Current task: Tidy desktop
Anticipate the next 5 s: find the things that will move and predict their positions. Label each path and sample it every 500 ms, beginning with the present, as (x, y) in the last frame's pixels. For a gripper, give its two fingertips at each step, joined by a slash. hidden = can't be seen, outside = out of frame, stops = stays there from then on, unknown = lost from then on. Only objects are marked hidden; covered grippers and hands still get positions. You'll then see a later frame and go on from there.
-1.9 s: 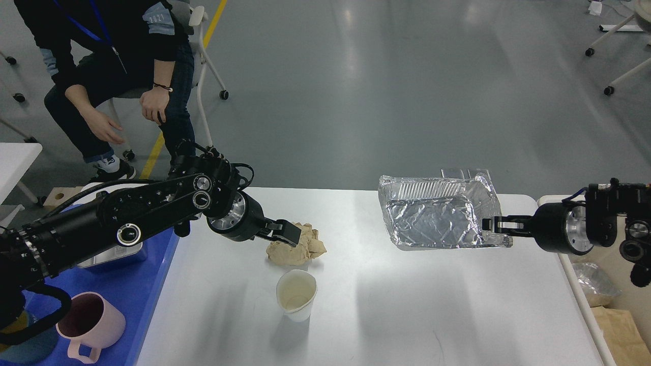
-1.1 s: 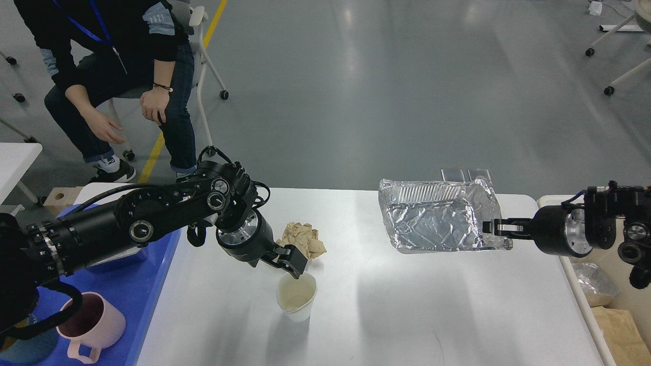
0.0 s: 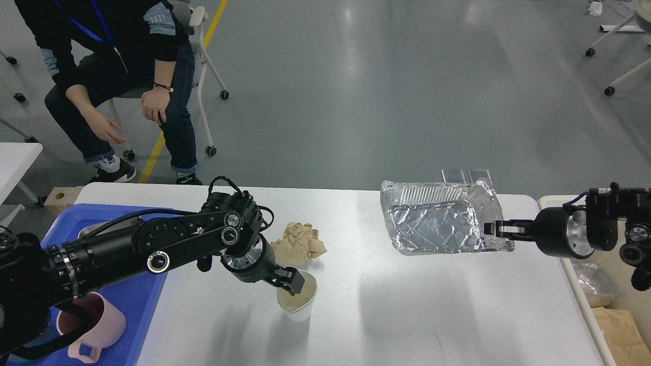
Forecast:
white paper cup: (297, 295) (285, 292) (284, 281) (284, 225) (281, 187) (289, 185) (307, 193) (340, 213) (356, 229) (364, 225) (382, 229)
aluminium foil tray: (444, 218) (444, 219) (445, 225) (441, 236) (399, 269) (365, 264) (337, 243) (338, 237) (337, 239) (339, 241) (350, 241)
robot's left gripper: (286, 287)/(266, 280) (270, 286)/(270, 286) (274, 277)/(274, 277) (271, 218)/(271, 218) (263, 181)/(263, 181) (266, 181)/(266, 182) (289, 190)/(289, 190) (325, 211)/(324, 211) (345, 228)/(337, 228) (356, 203)/(316, 210) (345, 161)/(305, 171)
robot's right gripper: (482, 228)/(482, 228) (482, 229)/(482, 229) (483, 233)/(483, 233) (481, 245)/(481, 245) (434, 280)/(434, 280) (400, 272)/(400, 272) (375, 250)/(375, 250) (377, 245)/(377, 245) (375, 246)/(375, 246) (377, 246)/(377, 246) (388, 246)/(388, 246)

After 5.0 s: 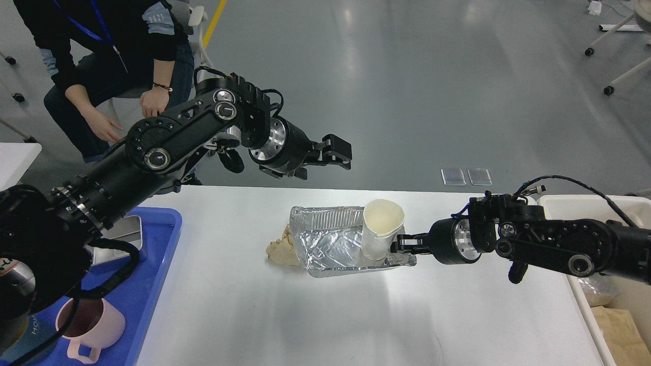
white paper cup: (382, 229) (385, 230) (403, 229) (410, 225) (417, 222) (421, 217) (421, 218) (421, 219) (420, 220) (431, 215) (430, 215)
aluminium foil tray: (350, 241) (355, 242) (371, 239) (379, 236) (387, 233) (392, 229) (391, 230) (391, 231) (390, 233) (402, 226) (400, 228)
robot's left gripper: (345, 160)/(305, 171) (266, 135)/(227, 149) (217, 156)/(178, 171) (129, 174)/(92, 198) (58, 194)/(17, 220) (58, 175)/(23, 205) (61, 136)/(48, 176) (35, 145)/(26, 188) outside outside outside
robot's right gripper: (388, 246)/(388, 246) (392, 247)/(392, 247) (408, 247)/(408, 247) (417, 244)/(417, 244) (424, 243)/(424, 243) (428, 240)/(428, 240) (428, 241)/(428, 241) (428, 242)/(428, 242) (427, 242)/(427, 242) (438, 239)/(438, 239) (437, 239)/(437, 239)

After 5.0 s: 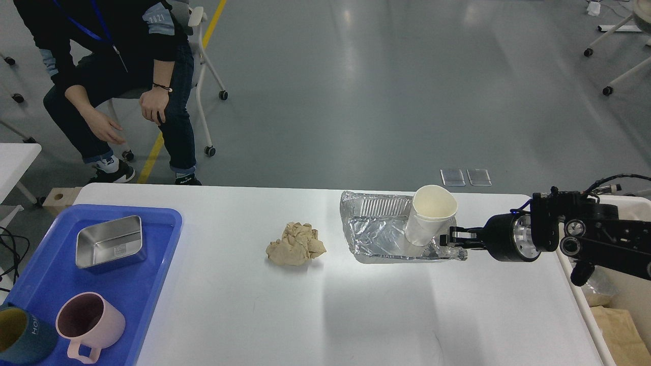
robot's left gripper: outside (4, 196)/outside (106, 150)/(79, 183) (148, 142)/(128, 176) (207, 144)/(180, 171) (250, 185)/(219, 205) (282, 225)/(252, 244) (293, 233)/(265, 246) (289, 241)/(270, 248) (282, 253)/(272, 258) (280, 250)/(274, 252)

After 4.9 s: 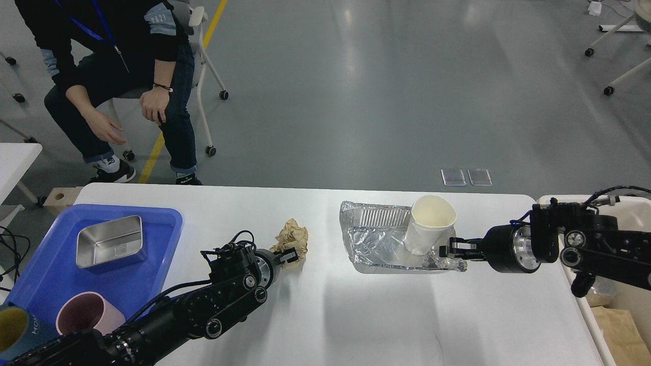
white paper cup: (428, 225) (431, 223) (417, 227) (384, 230) (361, 224) (369, 221) (378, 218) (382, 216) (382, 214) (380, 210) (375, 211)
crumpled brown paper: (291, 244) (289, 213) (281, 182) (291, 154) (310, 131) (340, 171) (344, 181) (336, 197) (319, 209) (323, 216) (324, 228)
aluminium foil tray: (399, 238) (402, 237) (386, 242) (352, 250) (330, 245) (340, 240) (349, 234) stops
robot's left gripper: (279, 253)/(273, 255) (280, 224)/(274, 226) (259, 186)/(253, 189) (268, 157)/(262, 160) (292, 134)/(286, 138) (321, 171)/(314, 174) (324, 177)/(316, 181) (319, 190)/(311, 193) (297, 203)/(290, 206) (304, 210)/(297, 213) (316, 199)/(284, 219)
robot's right gripper: (437, 250)/(437, 250) (440, 249)/(440, 249) (430, 254)/(430, 254) (385, 260)/(385, 260) (370, 249)/(370, 249) (378, 247)/(378, 247) (387, 243)/(387, 243) (392, 241)/(392, 241) (392, 240)/(392, 240) (390, 234)/(390, 234) (390, 235)/(390, 235)

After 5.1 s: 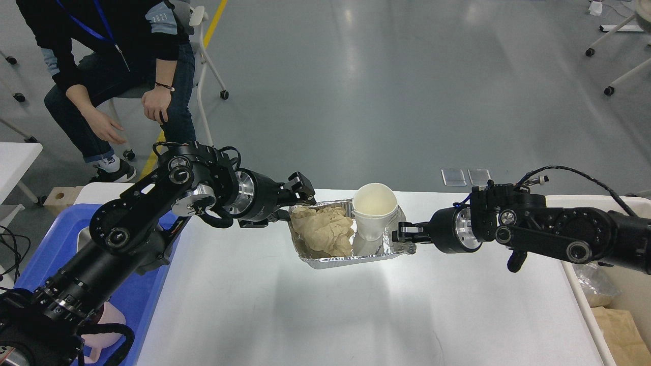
white paper cup: (374, 211) (378, 212) (383, 210) (387, 206) (388, 199) (400, 188) (418, 175) (470, 168) (522, 161) (572, 166) (620, 199)
crumpled brown paper: (323, 230) (329, 229) (335, 226) (337, 221) (338, 209) (349, 191) (365, 176) (417, 166) (469, 155) (519, 155) (571, 179)
aluminium foil tray: (350, 233) (354, 232) (359, 230) (362, 225) (363, 215) (371, 200) (388, 186) (439, 178) (490, 169) (539, 170) (586, 196)
robot's left gripper: (316, 197)/(282, 218) (297, 172)/(266, 198) (272, 96)/(264, 143) (236, 46)/(266, 89) (209, 69)/(251, 84) (212, 110)/(249, 114) (212, 117)/(249, 121) (188, 109)/(227, 116) (157, 105)/(198, 114) (161, 107)/(201, 117) (163, 110)/(203, 121)
robot's right gripper: (390, 235)/(390, 235) (395, 236)/(395, 236) (399, 235)/(399, 235) (402, 231)/(402, 231) (401, 226)/(401, 226) (408, 216)/(408, 216) (424, 204)/(424, 204) (470, 187)/(470, 187) (518, 183)/(518, 183) (570, 196)/(570, 196) (622, 234)/(622, 234)

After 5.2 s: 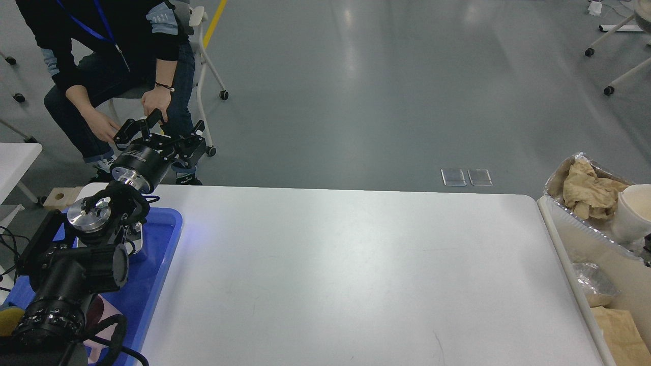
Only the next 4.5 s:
white paper cup: (639, 212) hidden hidden hidden (633, 354) (629, 354) (623, 356) (617, 357) hidden hidden
crumpled brown paper: (592, 189) (640, 209) (650, 227) (650, 251) (625, 299) hidden hidden hidden hidden hidden
aluminium foil tray: (604, 206) (648, 225) (650, 244) (650, 264) (636, 312) (624, 342) (623, 344) (622, 346) hidden hidden
robot's left gripper: (166, 111)/(205, 122) (167, 113)/(207, 125) (168, 115)/(207, 127) (169, 115)/(208, 127) (172, 116)/(211, 129) (171, 115)/(210, 128) (158, 89)/(199, 104) (158, 76)/(198, 98) (202, 96)/(240, 111) (218, 103)/(255, 115)
robot's right gripper: (649, 244)/(649, 244) outside outside outside outside outside outside (567, 60)/(559, 99) (462, 77)/(433, 109) (445, 95)/(410, 122)

